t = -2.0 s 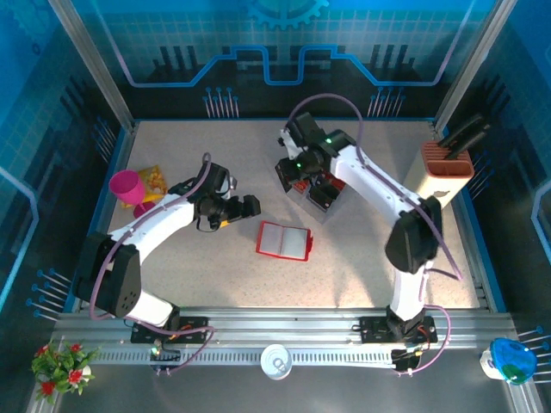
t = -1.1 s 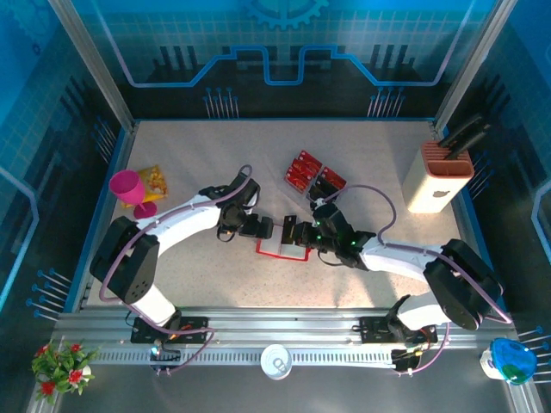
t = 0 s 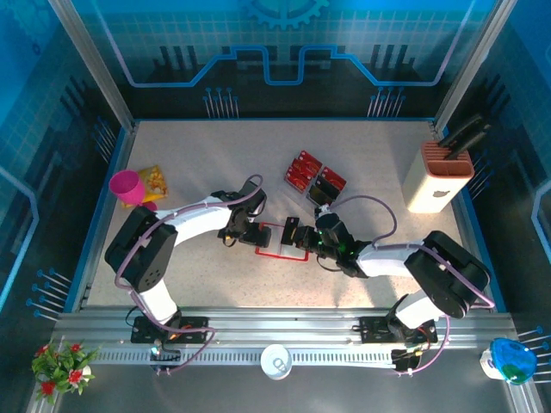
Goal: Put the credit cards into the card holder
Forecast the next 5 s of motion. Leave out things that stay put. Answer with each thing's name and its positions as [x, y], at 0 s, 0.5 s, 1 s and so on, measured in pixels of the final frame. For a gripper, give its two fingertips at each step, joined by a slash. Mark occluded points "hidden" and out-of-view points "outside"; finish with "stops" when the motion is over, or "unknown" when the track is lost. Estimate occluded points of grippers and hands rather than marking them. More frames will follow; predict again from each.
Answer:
black credit card: [290, 231] [288, 233] [285, 235] [283, 237] [284, 241] [280, 242] [273, 241] [272, 240] [270, 240] stops
robot's left gripper: [234, 236]/[262, 243] [231, 238]/[259, 245] [231, 239]/[259, 245] [231, 239]/[259, 246] [231, 239]/[259, 246] [231, 239]/[259, 246] [231, 239]/[259, 246] [228, 236]/[257, 237] [228, 240]/[256, 241] [226, 237]/[256, 237] [218, 234]/[247, 231]
robot's right gripper: [295, 233]/[295, 233] [293, 233]/[293, 233] [291, 236]/[291, 236] [289, 241]/[289, 241] [290, 245]/[291, 245] [285, 246]/[286, 246] [278, 244]/[285, 246] [281, 235]/[282, 235] [279, 239]/[279, 239] [274, 237]/[274, 237] [276, 232]/[276, 232]

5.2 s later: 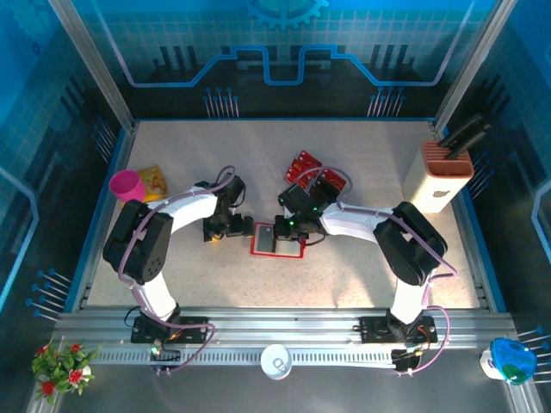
robot's left gripper: [218, 239]/[247, 236] [218, 239]/[247, 236] [219, 239]/[247, 237] [219, 240]/[247, 237] [219, 240]/[247, 237] [219, 240]/[247, 237] [223, 231]/[252, 228] [241, 225]/[270, 224] [246, 232]/[274, 231] [245, 236]/[273, 236] [247, 238]/[275, 239]
robot's right gripper: [277, 236]/[277, 236] [271, 237]/[272, 237] [271, 238]/[271, 238] [272, 241]/[273, 241] [271, 243]/[271, 243] [268, 248]/[268, 248] [284, 243]/[284, 243] [306, 242]/[307, 242] [293, 227]/[293, 227] [291, 234]/[291, 234] [283, 234]/[284, 234]

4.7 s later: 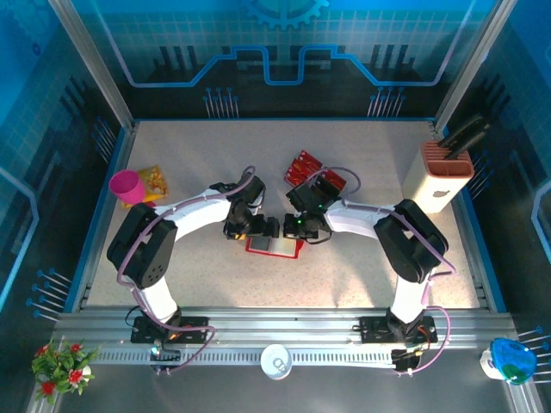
robot's right gripper: [289, 235]/[289, 235] [282, 234]/[282, 234] [286, 232]/[290, 233] [289, 232]/[290, 232] [293, 236]/[293, 237] [285, 234]/[285, 234] [284, 234]/[285, 234] [284, 234]/[285, 234] [283, 227]/[292, 230] [284, 231]/[292, 234] [275, 226]/[283, 229]

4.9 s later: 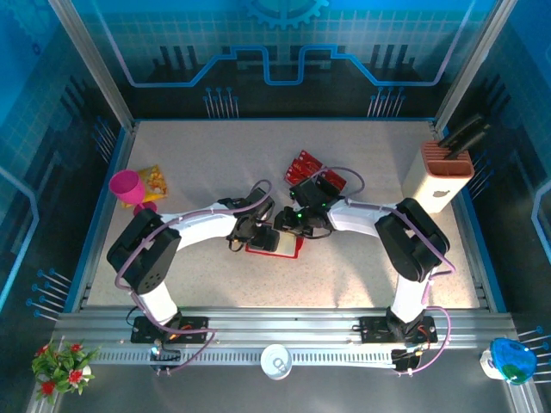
robot's left gripper: [243, 237]/[270, 245] [234, 225]/[263, 227] [221, 222]/[250, 218] [222, 225]/[250, 220] [224, 229]/[252, 226] [229, 228]/[257, 225] [228, 224]/[256, 222] stops
robot's right gripper: [277, 228]/[285, 231] [265, 217]/[274, 221] [256, 223]/[267, 226] [255, 224]/[266, 228] [254, 217]/[266, 222] [287, 187]/[299, 191] [314, 186]/[325, 184] [318, 192]/[326, 189] [318, 193]/[324, 190] [316, 195]/[319, 194] [316, 189]/[325, 184]

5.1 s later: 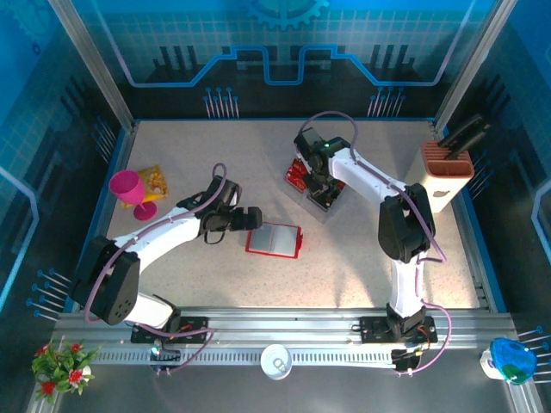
black credit card: [319, 199] [319, 199] [318, 199] [315, 200] [312, 199] [307, 194] [296, 194] [281, 224] [278, 230] stops
robot's left gripper: [229, 222]/[257, 220] [229, 223]/[257, 221] [229, 223]/[257, 221] [229, 223]/[257, 221] [229, 223]/[257, 221] [228, 224]/[256, 223] [228, 226]/[256, 225] [229, 234]/[257, 237] [222, 235]/[251, 240] [220, 235]/[249, 240] [227, 226]/[256, 231]
robot's right gripper: [317, 190]/[326, 184] [317, 195]/[323, 190] [315, 199]/[322, 194] [317, 201]/[321, 199] [315, 200]/[316, 200] [310, 194]/[310, 194] [299, 195]/[299, 195] [285, 231]/[285, 231] stops

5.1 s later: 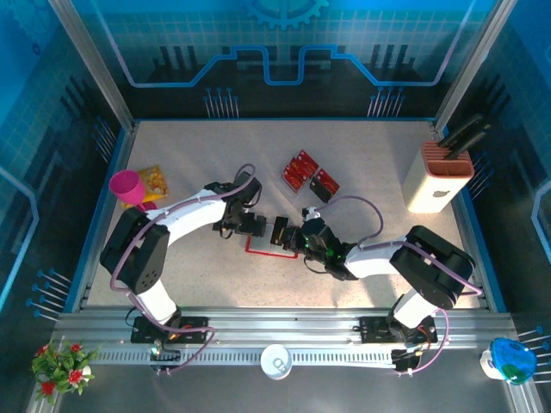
robot's left gripper: [228, 227]/[257, 232] [225, 235]/[254, 240] [224, 236]/[253, 241] [224, 236]/[253, 241] [222, 236]/[251, 241] [225, 229]/[254, 234] [226, 235]/[255, 240] [222, 237]/[251, 243] stops

